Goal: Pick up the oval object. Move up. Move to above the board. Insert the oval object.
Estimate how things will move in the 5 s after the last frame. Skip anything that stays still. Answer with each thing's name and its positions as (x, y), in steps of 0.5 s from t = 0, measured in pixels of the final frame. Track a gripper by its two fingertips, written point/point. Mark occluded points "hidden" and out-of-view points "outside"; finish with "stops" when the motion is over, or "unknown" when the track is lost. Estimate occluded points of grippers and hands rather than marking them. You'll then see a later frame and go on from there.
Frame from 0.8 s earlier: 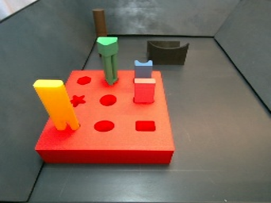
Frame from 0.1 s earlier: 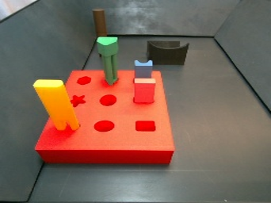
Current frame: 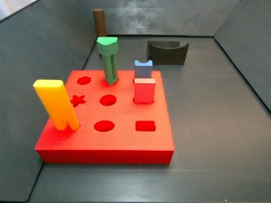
brown oval peg: (101, 33) (101, 33) (101, 33) (101, 33) (100, 33) (99, 34) (99, 34) (99, 28) (100, 17) (101, 8) (103, 1)
gripper: outside (112, 4)/(85, 3) (111, 12)/(85, 12) (113, 21)/(88, 20) (113, 26)/(88, 25) (105, 25)/(94, 25) (105, 26)/(94, 25) (105, 19)/(93, 19) (105, 0)/outside outside outside

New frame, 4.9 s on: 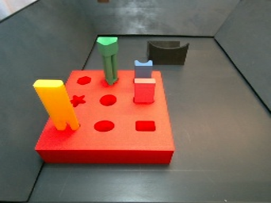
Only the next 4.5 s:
brown oval peg: (103, 1) (105, 2) (109, 4) (120, 10) (128, 17) (124, 28) (113, 49) (101, 75) (101, 88) (102, 98)
gripper: outside outside outside outside outside outside (131, 37)/(104, 34) (117, 67)/(91, 63) (115, 80)/(90, 76) (116, 95)/(93, 91)

